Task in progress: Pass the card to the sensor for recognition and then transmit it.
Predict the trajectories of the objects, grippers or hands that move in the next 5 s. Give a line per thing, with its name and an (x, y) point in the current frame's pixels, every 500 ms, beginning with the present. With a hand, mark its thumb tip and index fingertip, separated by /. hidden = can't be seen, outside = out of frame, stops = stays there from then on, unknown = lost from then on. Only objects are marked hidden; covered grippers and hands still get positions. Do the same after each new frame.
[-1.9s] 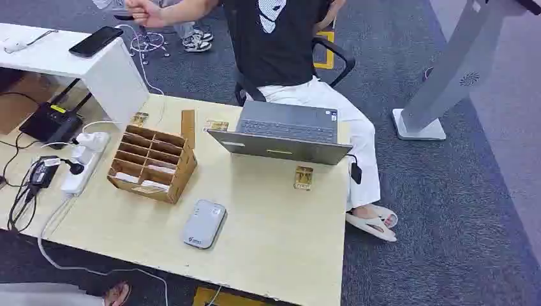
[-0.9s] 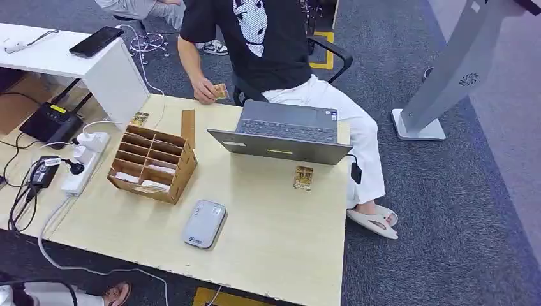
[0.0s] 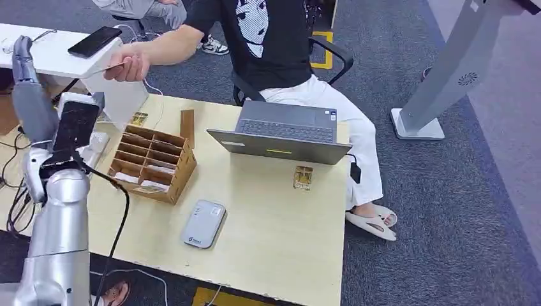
gold patterned card: (104, 69) (129, 57) (141, 49) (143, 48) (173, 98) (215, 177) (215, 186) hidden hidden hidden (194, 199)
gray robot hand: (99, 94)/(24, 37) (130, 66)/(102, 32) (136, 51)/(134, 36) (131, 49)/(136, 41) (164, 100)/(170, 93) (213, 180)/(221, 174) (215, 188)/(223, 183) (214, 198)/(220, 193) (212, 201)/(218, 196) (202, 201)/(207, 195) (189, 201)/(193, 194)
human hand on the left: (114, 62)/(106, 76) (129, 49)/(118, 62) (141, 44)/(132, 54) (166, 76)/(162, 84) (191, 112)/(190, 116) (199, 116)/(194, 118) stops
human hand on the right: outside outside outside outside (354, 44)/(357, 53) (348, 84)/(353, 90) stops

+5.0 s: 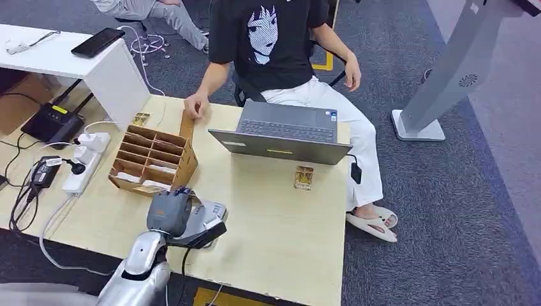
gold patterned card: (194, 199) (184, 180) (143, 90) (123, 47) (110, 40) (141, 65) (182, 98) (216, 124) stops
gray robot hand: (189, 201)/(193, 194) (179, 181)/(183, 175) (134, 90)/(140, 84) (110, 49)/(114, 38) (104, 49)/(101, 27) (118, 82)/(110, 47) (136, 122)/(124, 74) (150, 162)/(135, 103) (142, 197)/(135, 142) (134, 233)/(135, 182) (118, 233)/(118, 182)
human hand on the left: (201, 114)/(196, 117) (197, 105)/(192, 109) (177, 87)/(170, 92) (113, 36)/(101, 51) (110, 35)/(92, 46) (140, 60)/(124, 68) (177, 92)/(166, 97) (207, 117)/(200, 120) stops

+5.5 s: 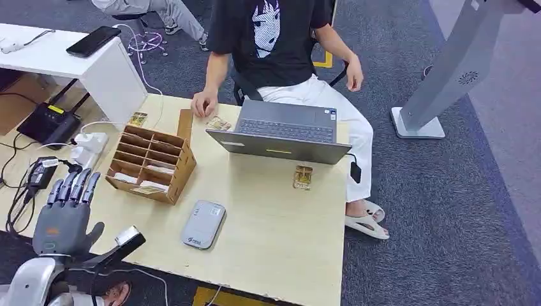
gold patterned card: (148, 191) (148, 191) (148, 191) hidden hidden hidden hidden (170, 218) stops
gray robot hand: (101, 224)/(97, 173) (100, 224)/(97, 174) (106, 217)/(102, 168) (120, 198)/(115, 154) (129, 187)/(125, 146) (130, 186)/(126, 147) (155, 184)/(162, 147) (173, 183)/(187, 146) (177, 181)/(191, 145) (174, 173)/(180, 134) (171, 171)/(174, 129)
human hand on the left: (207, 113)/(201, 117) (186, 126)/(175, 128) (174, 134)/(159, 135) (174, 135)/(158, 135) (175, 135)/(158, 134) (175, 135)/(158, 134) (175, 133)/(160, 132) (175, 132)/(161, 132) (174, 123)/(159, 125) (160, 128)/(150, 133) (121, 154)/(114, 161)
human hand on the right: (349, 85)/(354, 90) (349, 85)/(354, 90) (350, 87)/(355, 92) (354, 92)/(359, 98) stops

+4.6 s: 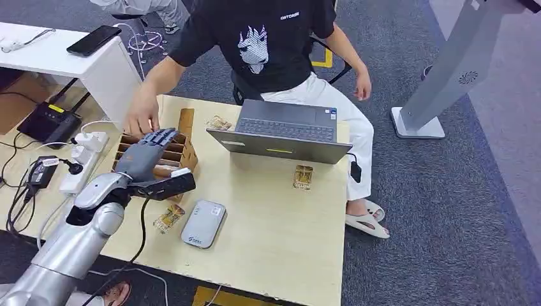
gray robot hand: (173, 171)/(177, 132) (170, 172)/(173, 128) (168, 177)/(171, 134) (168, 180)/(172, 137) (168, 183)/(173, 140) (167, 186)/(175, 143) (168, 186)/(175, 144) (168, 186)/(175, 145) (169, 187)/(175, 158) (170, 188)/(175, 170) (170, 188)/(174, 178)
human hand on the left: (156, 129)/(148, 135) (112, 161)/(106, 167) (117, 172)/(107, 178) (132, 161)/(124, 167) (151, 145)/(144, 152) (170, 129)/(164, 136) (175, 128)/(169, 135) (180, 128)/(175, 134) stops

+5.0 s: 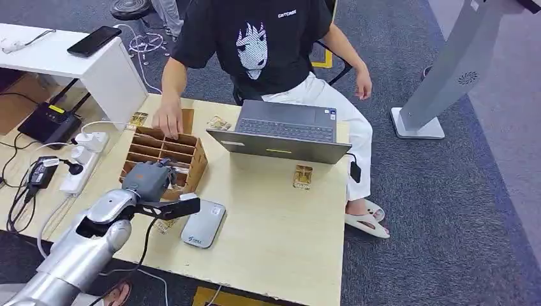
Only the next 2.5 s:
gold patterned card: (172, 184) (172, 184) (175, 180) (178, 160) (158, 115) (139, 83)
gray robot hand: (170, 188)/(174, 178) (170, 188)/(174, 179) (173, 183)/(179, 176) (175, 163)/(182, 155) (154, 116)/(163, 109) (136, 82)/(143, 75)
human hand on the left: (181, 131)/(176, 139) (181, 131)/(176, 139) (181, 131)/(176, 138) (180, 123)/(169, 126) (175, 107)/(158, 109) (150, 77)/(138, 82)

